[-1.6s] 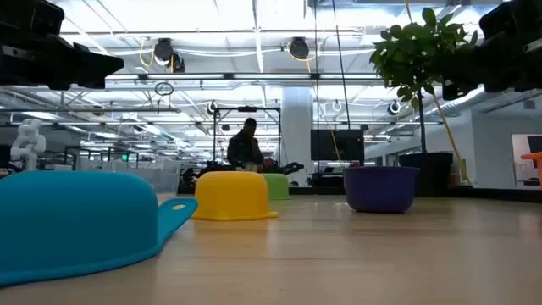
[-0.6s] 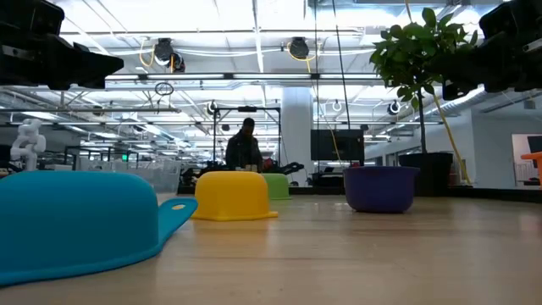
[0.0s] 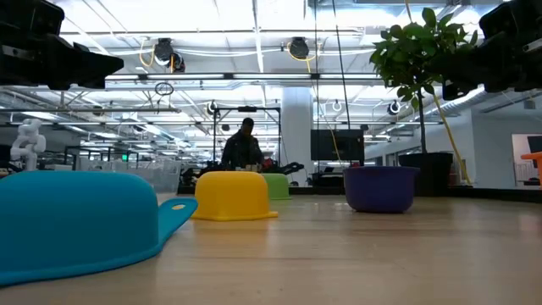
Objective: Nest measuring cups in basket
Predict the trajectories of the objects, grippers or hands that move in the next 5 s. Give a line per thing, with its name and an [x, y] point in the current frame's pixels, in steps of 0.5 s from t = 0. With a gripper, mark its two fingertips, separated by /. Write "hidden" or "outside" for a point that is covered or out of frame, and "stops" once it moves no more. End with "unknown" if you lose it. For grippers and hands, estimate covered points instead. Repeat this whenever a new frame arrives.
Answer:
robot's left gripper: [122, 64]/[119, 63] [122, 64]/[119, 63] [122, 64]/[119, 63] [122, 64]/[119, 63] [122, 64]/[119, 63] [122, 64]/[119, 63] [122, 64]/[119, 63] [122, 64]/[119, 63] [122, 62]/[119, 62] [122, 50]/[119, 49] [140, 25]/[137, 23]
robot's right gripper: [434, 74]/[434, 74] [434, 74]/[434, 74] [434, 74]/[434, 74] [434, 74]/[434, 74] [434, 74]/[434, 74] [434, 74]/[434, 74] [434, 74]/[434, 74] [433, 52]/[433, 52] outside outside [448, 26]/[447, 28]

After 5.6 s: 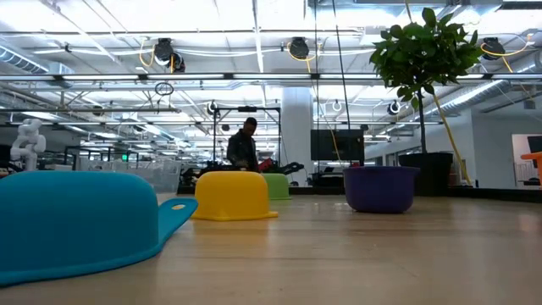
orange measuring cup: [540, 168] [540, 168] [540, 168] [540, 168] [540, 168] [540, 168] [540, 168] [540, 164] [536, 155] [469, 84] [367, 22]
robot's right gripper: outside outside outside outside outside outside outside outside outside outside [394, 24]/[394, 24]

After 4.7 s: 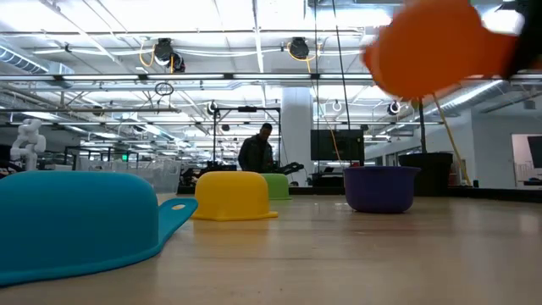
orange measuring cup: [436, 49] [320, 3] [278, 71] [243, 141] [228, 171] [228, 173] [228, 176] [230, 180] stops
robot's right gripper: [500, 68]/[500, 68] [350, 25]/[350, 25] [293, 72]/[293, 71] [267, 126]/[267, 126] [258, 147]/[258, 147] [257, 148]/[255, 142] [260, 163]/[255, 151] [259, 158]/[254, 146] [275, 128]/[273, 120] [289, 141]/[289, 135] [293, 165]/[294, 162]

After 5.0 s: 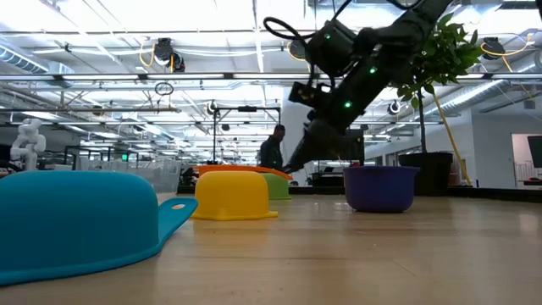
robot's left gripper: outside [188, 9]/[188, 8] [204, 50]/[205, 51] [223, 106]/[224, 106] [225, 126]/[226, 127] [223, 128]/[224, 128] [220, 128]/[221, 129] [223, 130]/[225, 130] [226, 119]/[235, 117] [220, 158]/[229, 152] [231, 175]/[243, 172]
robot's right gripper: [293, 165]/[294, 162] [287, 172]/[287, 170] [288, 174]/[288, 172] [312, 145]/[311, 145] [305, 129]/[308, 128] [273, 154]/[276, 155] [274, 173]/[277, 172] [284, 171]/[287, 170] [312, 151]/[314, 149] [319, 162]/[324, 159] [319, 163]/[324, 160]

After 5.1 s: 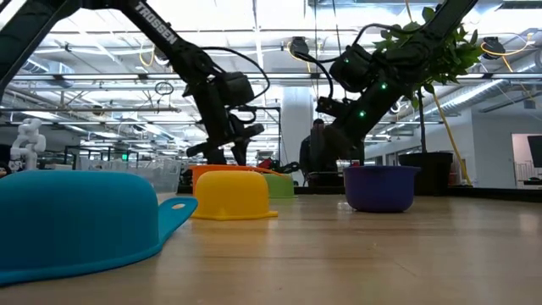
green measuring cup: [275, 186] [275, 186] [275, 186] [277, 186] [283, 186] [281, 177] [285, 131] [287, 110] [288, 110] [294, 90] [303, 57]
robot's left gripper: [230, 177]/[244, 173] [224, 188]/[243, 184] [227, 195]/[246, 188] [235, 194]/[246, 190] [249, 187]/[250, 187] [254, 153]/[254, 153] [265, 93]/[265, 93] [270, 64]/[271, 64] [271, 62]/[271, 62] [276, 56]/[277, 58] [260, 16]/[267, 19]
robot's right gripper: [321, 164]/[325, 162] [325, 169]/[329, 167] [325, 170]/[328, 167] [325, 169]/[328, 167] [325, 170]/[328, 167] [327, 149]/[331, 148] [310, 93]/[312, 95] [285, 74]/[288, 74] [278, 81]/[281, 79] [279, 82]/[280, 82] [293, 66]/[293, 66]

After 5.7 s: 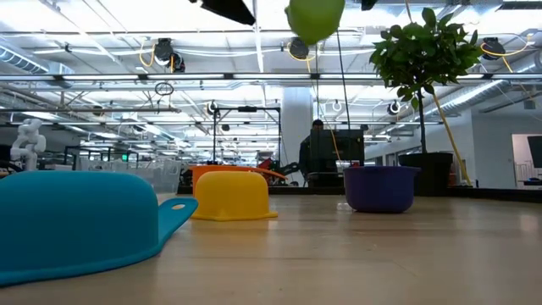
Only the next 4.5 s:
robot's left gripper: [248, 21]/[253, 23] [262, 5]/[265, 2] outside outside outside outside outside outside outside outside

